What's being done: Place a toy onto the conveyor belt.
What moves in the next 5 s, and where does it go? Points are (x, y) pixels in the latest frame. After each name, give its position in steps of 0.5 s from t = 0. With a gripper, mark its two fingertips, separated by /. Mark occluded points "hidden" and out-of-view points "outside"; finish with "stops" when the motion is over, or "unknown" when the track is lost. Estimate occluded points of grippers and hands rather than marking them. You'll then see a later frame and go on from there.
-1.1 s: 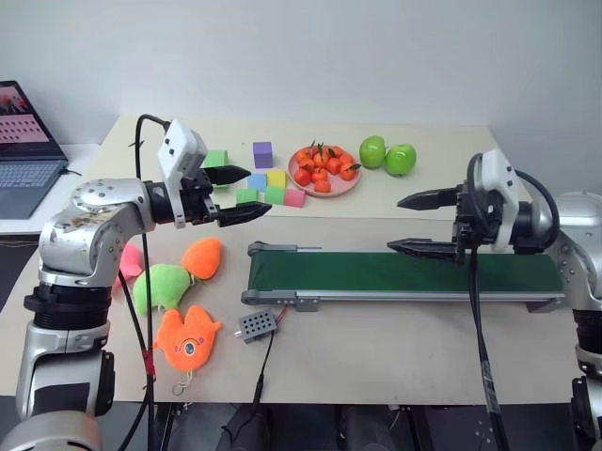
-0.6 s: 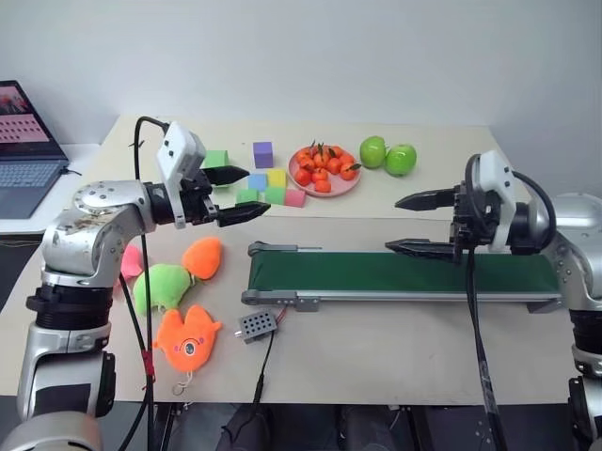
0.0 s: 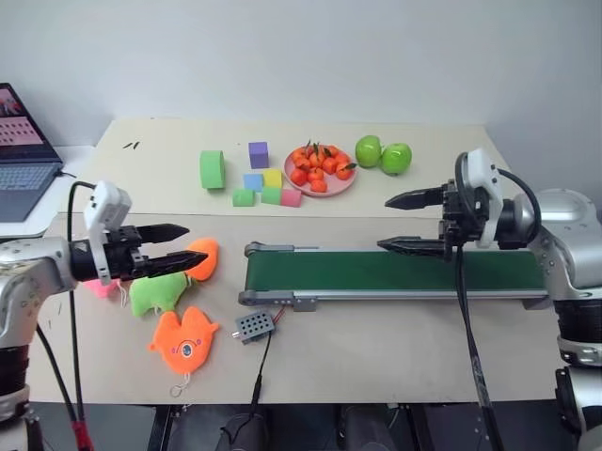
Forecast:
orange one-eyed plush toy: (186, 340) (186, 340) (186, 340) (186, 340) (187, 338) (194, 303) (220, 239) (269, 240) (282, 248) (311, 250) (362, 250)
left gripper: (190, 230)/(209, 255) (193, 263)/(215, 297) (176, 286)/(205, 316) (166, 314)/(198, 342) (173, 331)/(194, 348) (186, 301)/(191, 304) (211, 239)/(216, 241) (258, 240)/(264, 244) (268, 241)/(277, 252) (262, 218)/(284, 249) (257, 200)/(279, 231)
right gripper: (384, 205)/(376, 243) (370, 207)/(365, 245) (371, 218)/(366, 255) (375, 226)/(370, 263) (381, 223)/(376, 260) (384, 221)/(378, 259) (388, 220)/(381, 258) (391, 223)/(381, 261) (396, 222)/(386, 260) (399, 222)/(388, 260) (407, 216)/(395, 255)

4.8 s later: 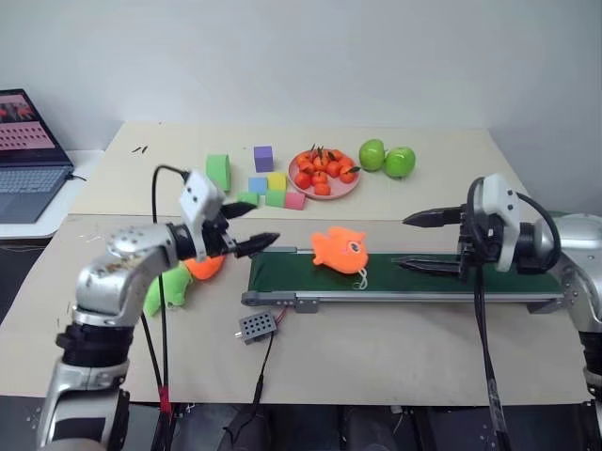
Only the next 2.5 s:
orange one-eyed plush toy: (340, 250) (396, 250) (450, 251) (505, 252) (549, 253) (576, 257)
left gripper: (258, 205)/(280, 234) (256, 192)/(277, 226) (260, 188)/(282, 223) (264, 173)/(286, 209) (265, 169)/(288, 205) (265, 168)/(289, 204)
right gripper: (402, 222)/(390, 260) (416, 208)/(403, 248) (420, 194)/(405, 234) stops

